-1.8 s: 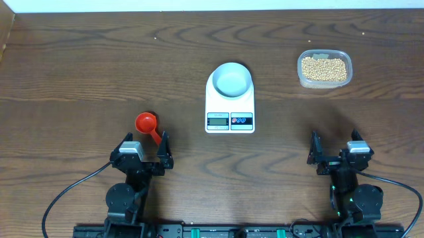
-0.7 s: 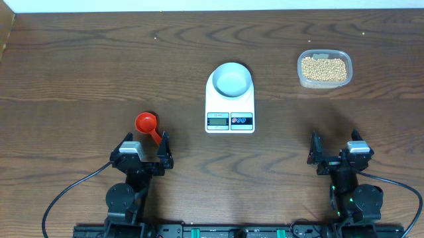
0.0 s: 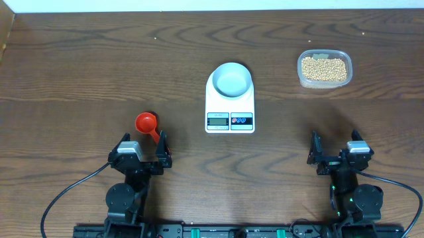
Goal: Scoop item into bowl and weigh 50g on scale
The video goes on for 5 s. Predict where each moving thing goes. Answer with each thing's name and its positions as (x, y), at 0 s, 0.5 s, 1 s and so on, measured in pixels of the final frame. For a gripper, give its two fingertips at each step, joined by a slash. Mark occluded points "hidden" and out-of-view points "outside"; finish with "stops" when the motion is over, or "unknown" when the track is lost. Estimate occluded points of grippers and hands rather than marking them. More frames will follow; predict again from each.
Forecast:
robot's left gripper: (129, 135)/(162, 134) (129, 135)/(162, 134) (129, 135)/(162, 134) (127, 140)/(160, 137) (111, 139)/(149, 131) (111, 138)/(148, 127) (112, 138)/(149, 127) (118, 143)/(153, 129) (133, 157)/(161, 144) (146, 147)/(170, 135) (148, 142)/(168, 129)

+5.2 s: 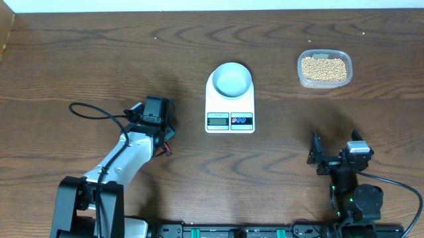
red measuring scoop: (150, 130) (150, 130) (152, 129) (153, 129) (153, 129) (157, 114) (170, 107) (178, 102) (182, 98) (181, 95) (175, 93)
robot's left gripper: (146, 140)/(162, 128) (149, 137)/(160, 129) (150, 137)/(160, 130) (152, 135)/(158, 131) (156, 134)/(158, 133) (157, 113)/(159, 112) (171, 110)/(173, 107) (181, 106)/(182, 104) (185, 101)/(186, 98) (185, 99)/(186, 96) (177, 96)/(178, 93)
robot's right gripper: (314, 133)/(351, 131) (314, 133)/(351, 131) (314, 133)/(351, 131) (314, 133)/(351, 131) (314, 133)/(351, 131) (314, 133)/(352, 131) (308, 134)/(340, 132) (300, 136)/(316, 136) (290, 148)/(301, 137) (273, 137)/(289, 120) (219, 124)/(238, 103)

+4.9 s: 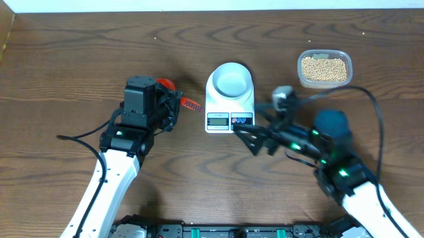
red measuring scoop: (175, 93) (175, 93) (175, 93) (175, 93) (175, 93) (175, 93) (176, 93) (176, 93) (176, 93) (175, 93) (199, 85)
robot's left gripper: (178, 96)/(178, 93) (178, 96)/(178, 93) (178, 96)/(178, 93) (179, 97)/(179, 93) (179, 97)/(179, 93) (178, 96)/(178, 93) (179, 97)/(180, 94) (179, 97)/(180, 94) (179, 97)/(180, 94) (179, 103)/(180, 87) (172, 101)/(182, 78)
robot's right gripper: (230, 126)/(250, 106) (200, 121)/(220, 106) (194, 120)/(214, 105) (189, 119)/(207, 103) (181, 112)/(199, 95) (183, 107)/(195, 97) (186, 102)/(191, 97) (184, 102)/(189, 98) (185, 101)/(187, 100) (186, 101)/(186, 101) (204, 91)/(204, 91)

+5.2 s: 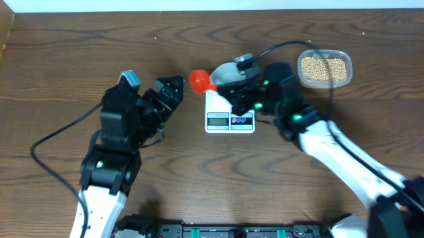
red measuring scoop: (207, 83) (267, 60) (302, 51) (321, 48) (324, 45) (326, 43) stops
robot's left gripper: (167, 97)/(181, 79) (165, 93)/(190, 83) (197, 94)/(229, 99) (219, 110)/(220, 110) (229, 114)/(230, 114) (232, 120)/(233, 120) stops
robot's right gripper: (220, 88)/(220, 88) (279, 64)/(279, 64) (316, 59)/(316, 59) (331, 58)/(331, 58) (332, 56)/(332, 56) stops

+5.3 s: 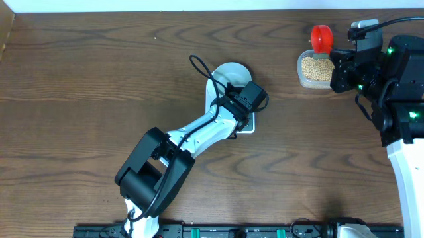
robot's left gripper: (233, 119)/(234, 119) (233, 120)/(234, 120) (233, 119)/(234, 119) (228, 111)/(229, 111) (232, 121)/(233, 121) (230, 121)/(231, 121) (232, 118)/(234, 118) (232, 118)/(233, 118) (233, 119)/(234, 119) stops

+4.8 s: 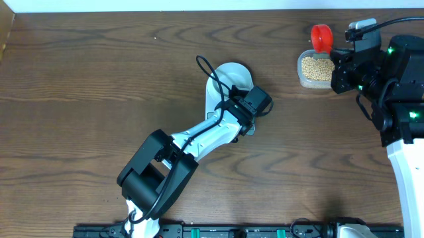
red measuring scoop: (326, 42) (326, 43) (325, 45) (324, 45) (324, 46) (323, 45) (316, 44) (303, 49) (298, 54) (299, 50) (298, 44)
robot's left gripper: (234, 122)/(235, 122) (234, 119)/(235, 120) (233, 120)/(234, 121) (233, 121)/(234, 121) (210, 106)/(211, 107) (187, 111)/(197, 115) (177, 107)/(211, 121) (177, 107)/(211, 121) (177, 107)/(211, 121) (177, 107)/(211, 121) (181, 98)/(215, 112)
robot's right gripper: (333, 53)/(333, 53) (332, 53)/(332, 53) (332, 56)/(332, 56) (332, 57)/(332, 57) (331, 57)/(331, 57) (330, 56)/(330, 56) (328, 55)/(328, 55) (308, 53)/(308, 53) (311, 51)/(311, 51) (312, 56)/(312, 56) (310, 46)/(310, 46)

